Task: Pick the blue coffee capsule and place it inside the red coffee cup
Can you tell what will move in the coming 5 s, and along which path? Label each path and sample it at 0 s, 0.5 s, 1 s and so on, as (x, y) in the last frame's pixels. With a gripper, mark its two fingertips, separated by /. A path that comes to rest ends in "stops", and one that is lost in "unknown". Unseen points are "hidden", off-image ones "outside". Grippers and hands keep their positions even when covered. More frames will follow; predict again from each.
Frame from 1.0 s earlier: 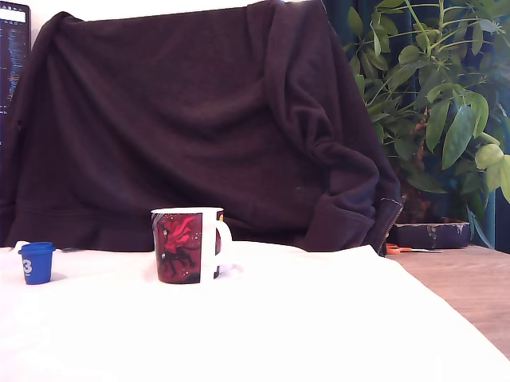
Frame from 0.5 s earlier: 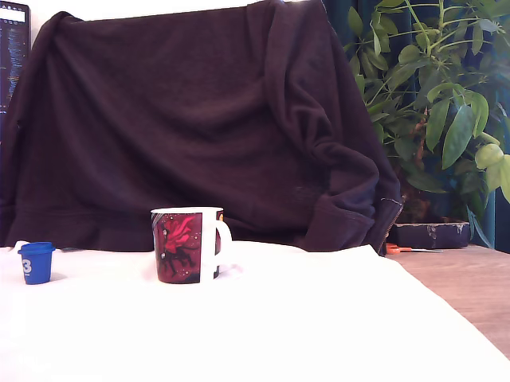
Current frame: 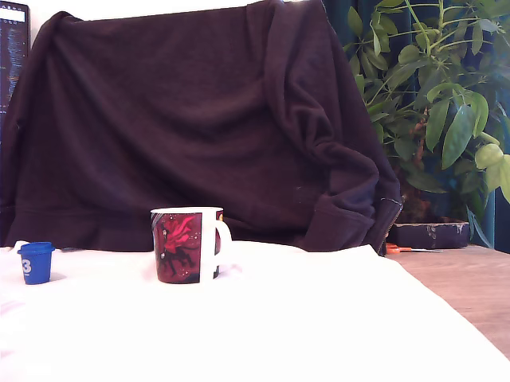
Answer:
blue coffee capsule: (37, 263) (37, 263) (37, 263) hidden hidden (61, 215) (120, 183) (158, 174) (158, 183) hidden hidden
gripper: outside outside outside/(27, 214) (15, 263)/(65, 260) (32, 269)/(68, 268) (38, 255)/(56, 254) (136, 190)/(148, 183) (167, 185)/(179, 178) (168, 190)/(199, 172) (136, 145)/(150, 136) (69, 140)/(69, 140)

